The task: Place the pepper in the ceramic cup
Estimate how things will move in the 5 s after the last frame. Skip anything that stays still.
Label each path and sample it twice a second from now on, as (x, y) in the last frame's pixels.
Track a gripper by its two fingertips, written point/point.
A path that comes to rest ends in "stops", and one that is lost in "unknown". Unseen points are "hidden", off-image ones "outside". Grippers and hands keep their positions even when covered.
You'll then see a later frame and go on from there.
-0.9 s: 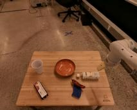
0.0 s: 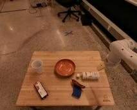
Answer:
red chili pepper: (78, 84) (78, 84) (78, 84) (78, 84) (78, 84) (78, 84) (78, 84) (78, 84) (79, 83) (76, 82) (71, 80)
robot's right gripper: (98, 69)/(112, 66) (98, 69)/(112, 66) (98, 69)/(112, 66) (93, 72)/(107, 67) (83, 81)/(95, 73) (75, 86)/(85, 77) (71, 86)/(81, 77) (74, 84)/(79, 79) (77, 82)/(77, 82) (73, 78)/(74, 77) (68, 77)/(68, 76)

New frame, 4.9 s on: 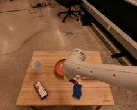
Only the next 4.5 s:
red chili pepper: (71, 80) (71, 80) (59, 72) (50, 66) (43, 62) (37, 61) (34, 61) (35, 61) stops
robot's right gripper: (68, 77)/(68, 76) (68, 77)/(68, 76) (56, 70)/(56, 69) (47, 64)/(47, 63) (39, 61)/(40, 60) (34, 61)/(34, 60) (29, 63)/(32, 58) (29, 65)/(37, 56) (29, 65)/(38, 56) (30, 66)/(38, 56)

